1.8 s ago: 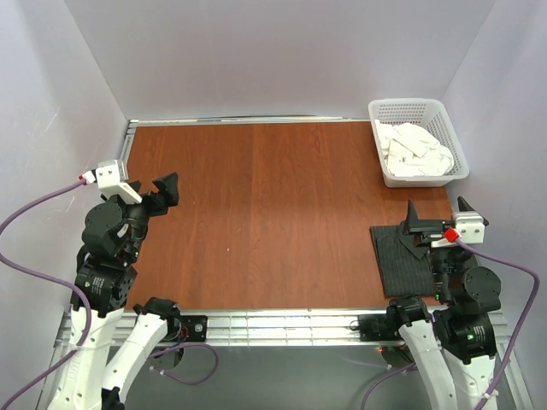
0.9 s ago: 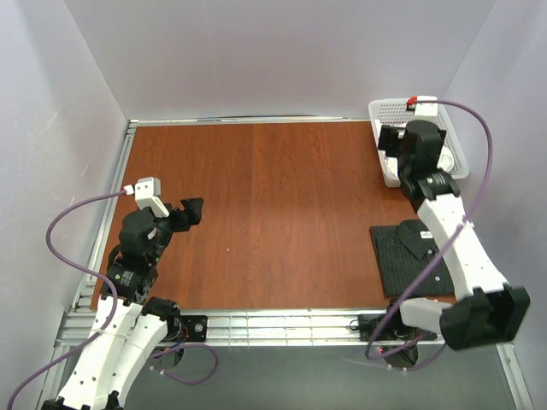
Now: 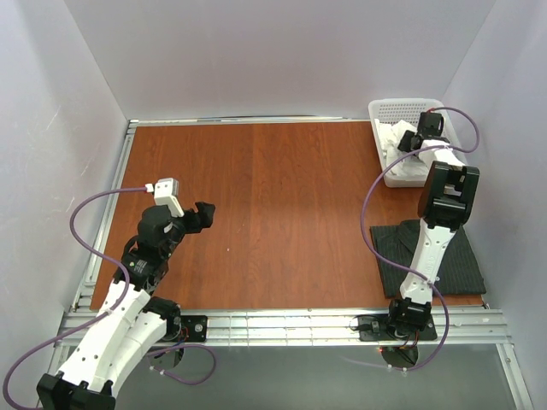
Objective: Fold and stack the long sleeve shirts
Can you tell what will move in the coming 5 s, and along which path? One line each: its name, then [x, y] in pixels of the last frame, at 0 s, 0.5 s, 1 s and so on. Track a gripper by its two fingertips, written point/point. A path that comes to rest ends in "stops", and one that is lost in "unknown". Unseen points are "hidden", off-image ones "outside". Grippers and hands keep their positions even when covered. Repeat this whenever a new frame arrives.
white long sleeve shirt: [414, 149] [412, 142] [331, 125] [255, 120] [228, 172] [252, 199] [257, 205] [257, 205] [257, 203] [251, 232] [253, 237]
left gripper: [215, 204]/[185, 211] [213, 204]/[184, 211] [212, 204]/[181, 209] [211, 203]/[178, 208] [211, 204]/[179, 209] [218, 213]/[197, 207] [218, 224]/[204, 207] [209, 229]/[198, 217] [199, 197]/[196, 194] [156, 99]/[152, 95] [156, 104]/[152, 104]
right gripper: [404, 140]/[409, 143] [413, 117]/[416, 121] [315, 92]/[318, 96] [233, 79]/[237, 84] [253, 124]/[256, 131] [297, 178]/[302, 174] [303, 220]/[305, 206] [300, 241]/[293, 227] [304, 238]/[301, 231] [319, 257]/[317, 251] [329, 263]/[327, 255]

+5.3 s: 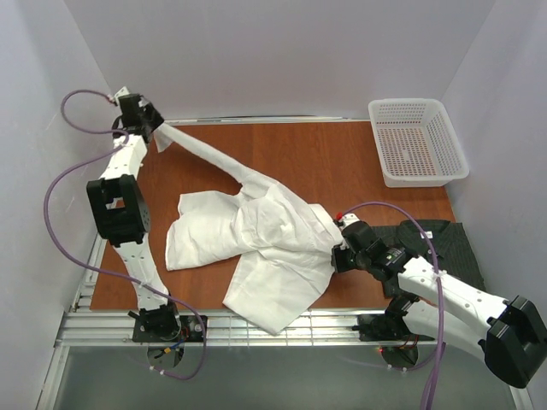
white long sleeve shirt: [256, 237] [256, 241] [256, 241] [256, 241] [263, 229] [270, 215] [266, 215] [263, 214] [258, 211] [253, 207] [250, 205]
left gripper: [162, 122]/[158, 126] [142, 145]/[121, 134] [175, 207]/[156, 192] [187, 222]/[176, 209] [186, 220]/[179, 209] [185, 213]/[181, 204] [210, 200]/[201, 185] [224, 188]/[214, 169] [218, 174]/[208, 157] [211, 160]/[203, 145] [206, 163]/[197, 148]
right gripper: [334, 266]/[332, 255] [321, 237]/[323, 218] [328, 208]/[330, 188] [315, 215]/[314, 202] [325, 198]/[326, 185] [336, 187]/[339, 172] [309, 246]/[303, 230] [292, 285]/[281, 269] [295, 286]/[284, 270] [298, 286]/[288, 271] [299, 272]/[292, 256]

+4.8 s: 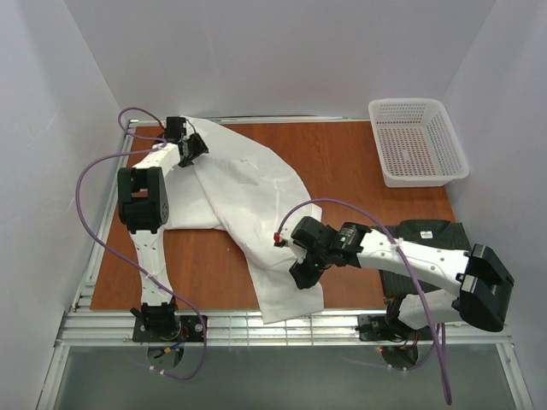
white long sleeve shirt: [250, 205] [250, 205] [259, 205] [272, 206] [276, 206] [276, 206] [276, 206] [276, 209] stops
left gripper: [207, 151]/[199, 138] [204, 185]/[192, 168] [201, 206]/[187, 188] [200, 214]/[185, 197] [200, 214]/[187, 199] [199, 210]/[191, 200] [199, 208]/[193, 201] [203, 213]/[194, 202] [206, 219]/[195, 203] [208, 221]/[196, 205] [205, 218]/[198, 208]
right gripper: [300, 287]/[291, 272] [298, 242]/[295, 223] [314, 204]/[315, 189] [318, 189]/[314, 174] [297, 203]/[291, 189] [271, 228]/[265, 219] [253, 249]/[247, 243] [266, 251]/[257, 244] [279, 253]/[268, 246] [289, 255]/[277, 247] [297, 256]/[285, 246]

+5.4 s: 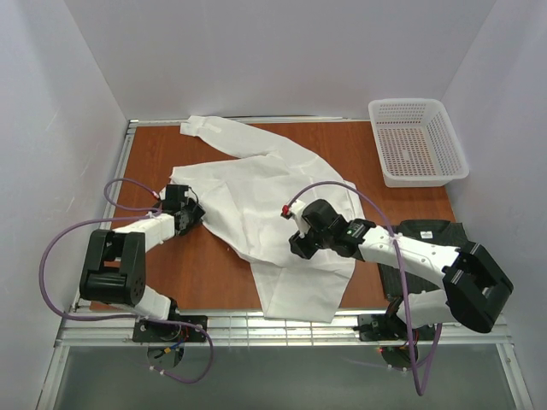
white long sleeve shirt: [277, 213] [277, 206] [264, 209] [253, 211] [249, 214] [249, 210] [251, 203] [252, 196] stops
left gripper: [203, 215]/[200, 210] [207, 191]/[203, 186] [174, 215]/[171, 210] [161, 216]/[153, 206] [182, 199]/[163, 197] [196, 189]/[173, 214] [187, 197]/[167, 218] [179, 209]/[162, 227] [174, 233]/[162, 252] [169, 236]/[160, 252] [166, 240]/[161, 248]
right gripper: [303, 257]/[291, 245] [309, 244]/[298, 229] [314, 233]/[306, 216] [321, 218]/[317, 199] [328, 207]/[327, 188] [330, 201]/[330, 184] [332, 208]/[333, 189] [333, 222]/[335, 201] [327, 252]/[331, 231] [323, 253]/[329, 237] [327, 253]/[330, 247]

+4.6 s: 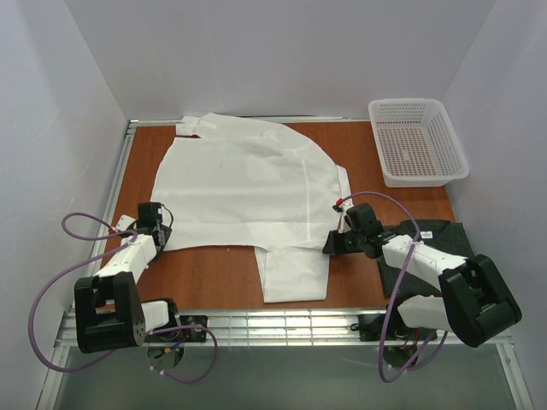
white long sleeve shirt: [252, 196] [253, 199] [253, 185] [254, 186] [254, 187] [254, 187] [254, 187] [254, 187] [254, 184] stops
left gripper: [168, 237]/[161, 251] [166, 241]/[162, 247] [165, 201]/[160, 207] [170, 197]/[158, 210] [178, 195]/[160, 212] [192, 196]/[169, 213] [206, 197]/[178, 213] [212, 198]/[182, 214] stops
right gripper: [323, 252]/[328, 240] [328, 254]/[331, 249] [326, 221]/[328, 216] [325, 217]/[326, 204] [317, 227]/[319, 213] [298, 258]/[304, 251] [279, 289]/[289, 290] [272, 298]/[280, 301] [276, 263]/[281, 265] [273, 220]/[283, 227] [256, 241]/[274, 252]

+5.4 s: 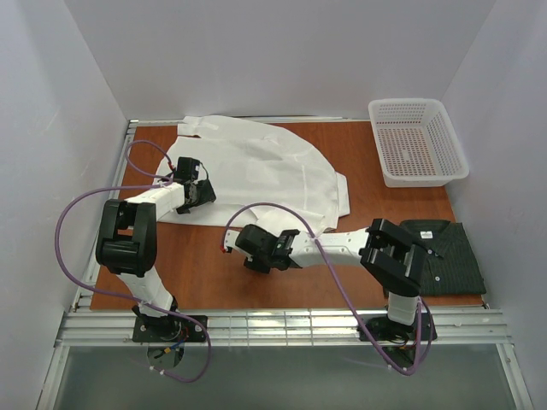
left gripper: [215, 199]/[183, 213] [215, 199]/[183, 213] [215, 199]/[183, 213] [215, 199]/[183, 213] [215, 199]/[183, 213] [215, 200]/[183, 214] [214, 200]/[183, 215] [207, 191]/[182, 207] [202, 187]/[178, 203] [206, 190]/[180, 208] [210, 193]/[183, 213]
right gripper: [245, 265]/[263, 272] [248, 257]/[258, 261] [262, 216]/[267, 219] [275, 158]/[279, 161] [274, 137]/[278, 140] [266, 147]/[271, 151] [252, 167]/[256, 172] [230, 174]/[235, 177] [221, 184]/[231, 173] [262, 197]/[271, 178] [304, 205]/[309, 186]

